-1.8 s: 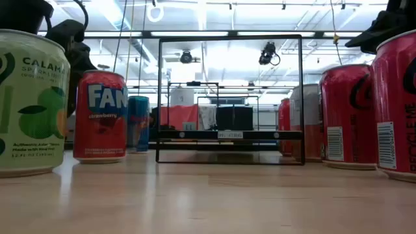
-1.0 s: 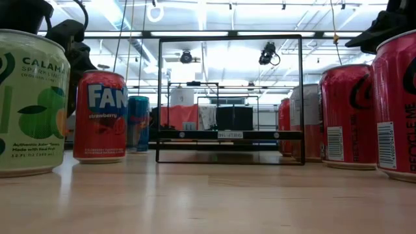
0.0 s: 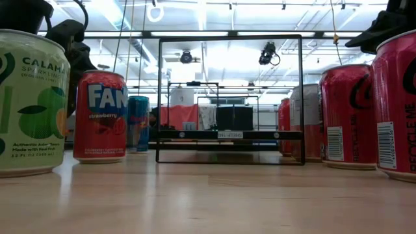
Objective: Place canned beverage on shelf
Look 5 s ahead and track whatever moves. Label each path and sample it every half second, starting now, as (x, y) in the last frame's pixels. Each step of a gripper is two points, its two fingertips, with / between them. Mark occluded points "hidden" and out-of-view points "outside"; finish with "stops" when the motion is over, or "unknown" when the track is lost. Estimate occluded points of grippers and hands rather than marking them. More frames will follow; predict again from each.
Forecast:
robot's left gripper: (115, 96)/(116, 87) (115, 96)/(116, 87) (127, 71)/(129, 62) (128, 5)/outside outside (152, 8)/outside (138, 50)/(144, 38) (143, 69)/(150, 56) (145, 80)/(149, 73) (146, 93)/(145, 89) (144, 109)/(139, 103)
robot's right gripper: (344, 49)/(340, 83) (344, 49)/(340, 83) (344, 49)/(340, 83) (344, 48)/(340, 83) (340, 1)/(330, 42) outside/(327, 28) outside/(309, 32) (291, 3)/(295, 29) (287, 9)/(289, 31) (286, 18)/(289, 38) (285, 18)/(288, 39)

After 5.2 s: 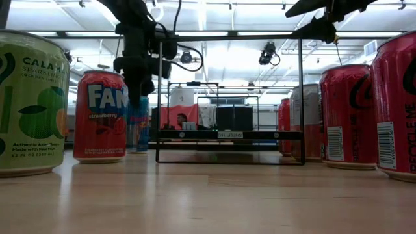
slim blue and silver can: (137, 125) (136, 124) (170, 96) (198, 101) (200, 100) (202, 87) (199, 73) (178, 76) (183, 80) (183, 84) (183, 86)
robot's left gripper: (141, 114)/(135, 109) (137, 118)/(134, 114) (170, 91)/(171, 86) (196, 96)/(200, 94) (190, 99)/(196, 95) (202, 85)/(208, 75) (192, 66)/(198, 55) (171, 68)/(182, 54) (177, 76)/(192, 65) (174, 80)/(190, 71) (174, 80)/(192, 72)
robot's right gripper: (285, 18)/(289, 39) (285, 19)/(289, 40) (288, 24)/(291, 45) (292, 26)/(296, 46) (292, 29)/(297, 49) (292, 29)/(297, 48) (293, 27)/(297, 48) (292, 26)/(296, 47) stops

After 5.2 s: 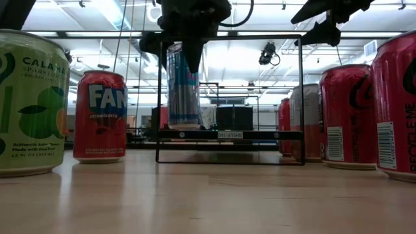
robot's left gripper: (174, 80)/(192, 71) (174, 79)/(193, 71) (174, 80)/(199, 68) (176, 79)/(202, 64) (176, 80)/(202, 65) (181, 71)/(205, 53) (187, 64)/(210, 45) (218, 45)/(237, 19) (214, 29)/(229, 1) (201, 20)/outside (187, 21)/outside
robot's right gripper: (291, 24)/(295, 46) (291, 24)/(294, 45) (291, 24)/(294, 45) (291, 24)/(294, 45) (291, 24)/(294, 45) (290, 24)/(294, 45) (290, 23)/(294, 44) (309, 36)/(304, 56) (305, 53)/(297, 74) (307, 63)/(296, 81) (304, 69)/(296, 84)

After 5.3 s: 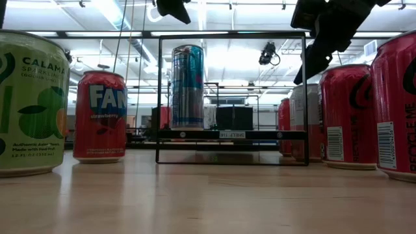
red strawberry Fanta can: (293, 127) (293, 127) (293, 127) (293, 127) (293, 127) (293, 127) (293, 127) (293, 127) (294, 127) (293, 111) (270, 84)
robot's left gripper: (188, 23)/(188, 2) outside outside outside outside outside (167, 2)/outside (166, 6)/outside (168, 3)/outside (169, 6)/outside (169, 9)/outside
robot's right gripper: (304, 68)/(296, 84) (293, 60)/(288, 70) (296, 55)/(289, 68) (303, 56)/(293, 71) (306, 66)/(297, 78) (295, 78)/(294, 85) (288, 95)/(289, 100) (291, 115)/(292, 118) (295, 129)/(294, 131) (294, 107)/(293, 111) (268, 80)/(267, 89)

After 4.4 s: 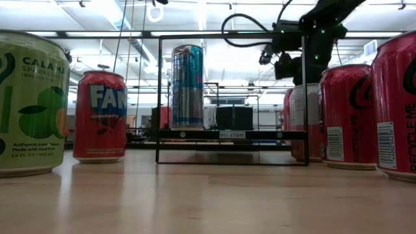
red strawberry Fanta can: (298, 118) (271, 83) (267, 88) (262, 93) (261, 95) stops
robot's left gripper: (166, 5)/outside (169, 8)/outside (169, 9)/outside (168, 10)/outside (159, 12)/outside (158, 9)/outside (156, 10)/outside (136, 25)/outside (115, 63)/(105, 37) (118, 79)/(103, 59) (110, 98)/(90, 84)
robot's right gripper: (299, 116)/(297, 119) (270, 82)/(269, 90) (263, 74)/(260, 85) (266, 91)/(260, 101) (258, 90)/(253, 98) (265, 100)/(257, 106) (267, 97)/(259, 106) (270, 71)/(264, 85) (269, 47)/(268, 61) (267, 49)/(267, 62) (266, 49)/(267, 62)

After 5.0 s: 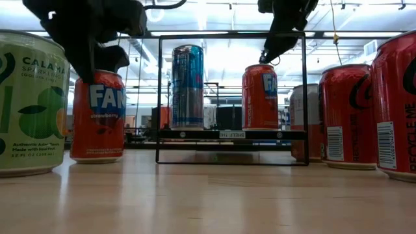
red strawberry Fanta can: (99, 116) (103, 114) (108, 112) (148, 101) (187, 90) (199, 95) (198, 98) stops
robot's left gripper: (110, 98)/(90, 84) (112, 105)/(99, 93) (117, 103)/(112, 89) (155, 81)/(156, 69) (187, 80)/(188, 69) (198, 89)/(202, 76) (198, 92)/(202, 78) (196, 93)/(200, 80) stops
robot's right gripper: (266, 49)/(267, 62) (264, 50)/(267, 64) (266, 51)/(268, 64) (267, 51)/(269, 65) (273, 55)/(276, 68) (272, 55)/(276, 68) (271, 54)/(275, 68) stops

